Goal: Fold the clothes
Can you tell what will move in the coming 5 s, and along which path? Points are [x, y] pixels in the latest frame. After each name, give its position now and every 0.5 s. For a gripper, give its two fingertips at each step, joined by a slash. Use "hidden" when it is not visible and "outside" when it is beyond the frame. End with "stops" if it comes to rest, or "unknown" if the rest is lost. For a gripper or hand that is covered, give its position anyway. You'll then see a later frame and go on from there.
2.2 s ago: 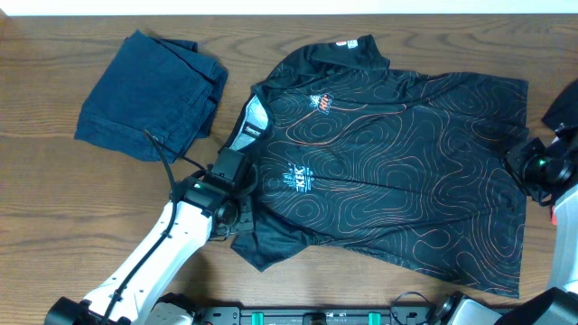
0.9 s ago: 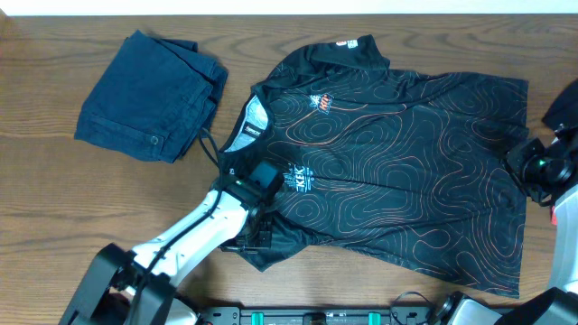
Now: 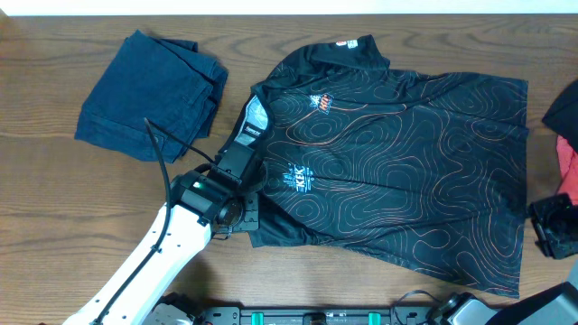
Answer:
black jersey with contour-line pattern: [396, 163] [396, 163] [396, 163] [396, 163] [395, 163] [395, 162] [393, 156] [390, 146] [389, 139] stops
robot's left gripper: [239, 212]/[240, 212] [240, 211]/[241, 211] [241, 209]/[242, 209] [241, 208]/[242, 208] [242, 207]/[243, 207] [242, 207]/[242, 207] [245, 201]/[245, 201] [243, 170]/[244, 170] [247, 137]/[248, 138] [258, 123]/[259, 123] [257, 114]/[264, 116]
robot's right gripper: [530, 220]/[539, 242] [517, 261]/[523, 282] [507, 277]/[512, 297] [507, 278]/[512, 301] [509, 286]/[510, 290] [508, 286]/[508, 286] [522, 248]/[522, 248] [529, 190]/[529, 190] [537, 156]/[537, 156] [534, 153]/[534, 153] [538, 156]/[538, 156]

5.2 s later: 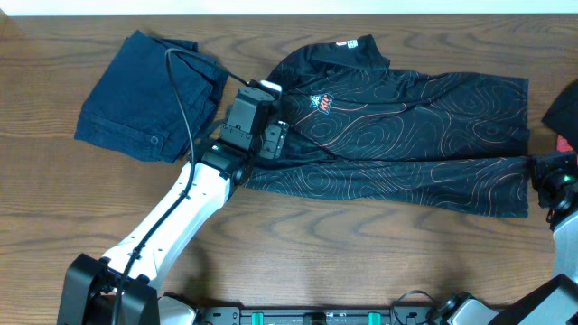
robot's left gripper: [238, 115]/[273, 124] [231, 145]/[265, 154] [234, 168]/[261, 177] stops
robot's right gripper: [537, 157]/[537, 157] [533, 161]/[533, 163] [532, 159]/[536, 179] [515, 187]/[519, 201] [505, 179]/[505, 179] [509, 163]/[512, 180] [517, 171]/[522, 188] [512, 177]/[512, 177] [514, 169]/[518, 183] [523, 177]/[526, 189] [521, 171]/[521, 171]

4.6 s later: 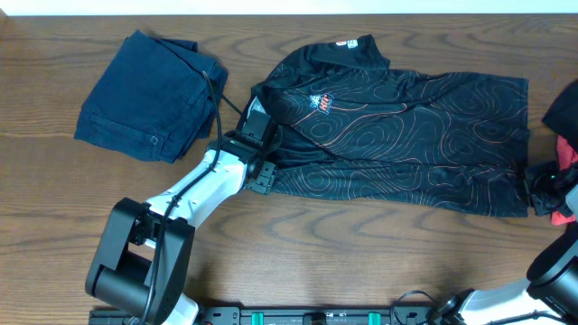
robot's right gripper: [523, 179]/[525, 186] [518, 168]/[519, 173] [521, 182]/[521, 182] [517, 162]/[517, 162] [524, 154]/[524, 154] [516, 153]/[519, 173] [518, 193]/[523, 208] [522, 211]/[523, 214] [522, 215]/[527, 231] [527, 220]/[534, 236] [522, 228]/[522, 228]

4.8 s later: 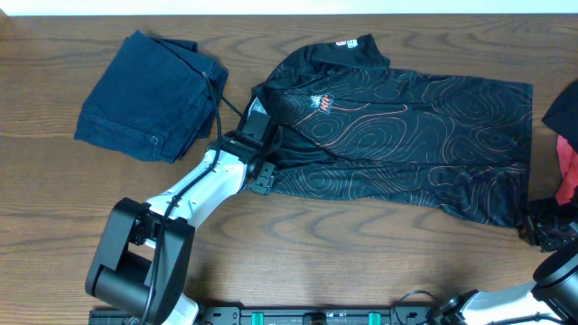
robot's left gripper: [233, 169]/[261, 178] [238, 171]/[254, 176] [235, 172]/[261, 179] [249, 173]/[260, 176] [245, 174]/[246, 175] [222, 169]/[245, 173] [215, 174]/[245, 179] [224, 141]/[258, 146] [225, 151]/[259, 156] [238, 137]/[272, 141] [247, 145]/[274, 149]
robot's right gripper: [521, 227]/[523, 235] [539, 223]/[539, 223] [542, 229]/[542, 229] [542, 228]/[542, 228] [545, 227]/[545, 227] [546, 223]/[550, 235] [555, 183]/[559, 195] [521, 130]/[531, 142] [509, 152]/[520, 164] [496, 136]/[505, 148] [497, 129]/[507, 144]

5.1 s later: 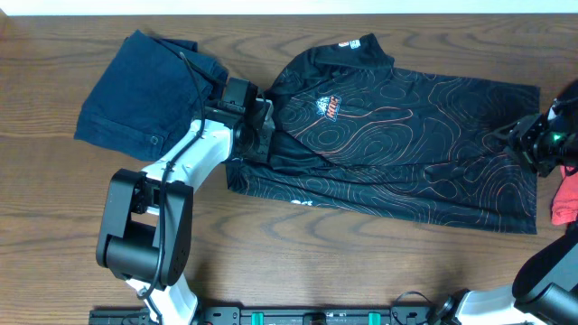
robot's left gripper: [251, 146]/[270, 149] [252, 151]/[269, 154] [252, 151]/[269, 154] [261, 146]/[262, 146] [281, 121]/[282, 121] [301, 112]/[312, 116] [271, 135]/[302, 142] [282, 141]/[290, 143] [305, 126]/[312, 128] [310, 127]/[328, 133] [280, 126]/[305, 133]
robot's right gripper: [495, 132]/[505, 147] [493, 135]/[504, 150] [492, 142]/[505, 158] stops

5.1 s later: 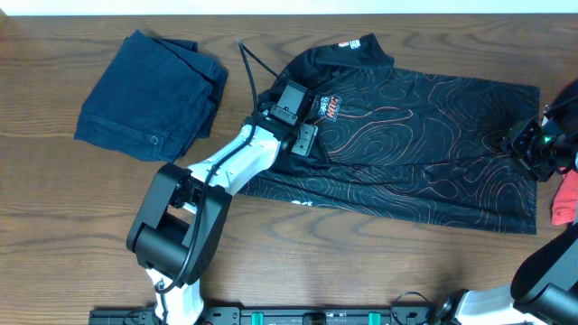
black jersey with contour-line pattern: [395, 142] [395, 142] [395, 142] [395, 142] [393, 142] [388, 142] [383, 142] [381, 142] [386, 145] [411, 165] [411, 165]
robot's left gripper: [279, 124]/[304, 132] [295, 135]/[297, 135] [317, 114]/[318, 114] [341, 114]/[343, 115] [295, 126]/[325, 136] [266, 128]/[287, 134] [263, 134]/[264, 134] [241, 138]/[268, 144] [231, 124]/[267, 131] [233, 146]/[269, 151] [240, 152]/[275, 157]
robot's right gripper: [492, 142]/[507, 159] [492, 142]/[506, 159] [492, 142]/[507, 159] [487, 148]/[501, 165] [487, 149]/[502, 166] [487, 150]/[503, 168] [487, 151]/[504, 170] [495, 186]/[516, 208] [497, 232]/[497, 232] [525, 256]/[530, 272] [543, 186]/[548, 204]

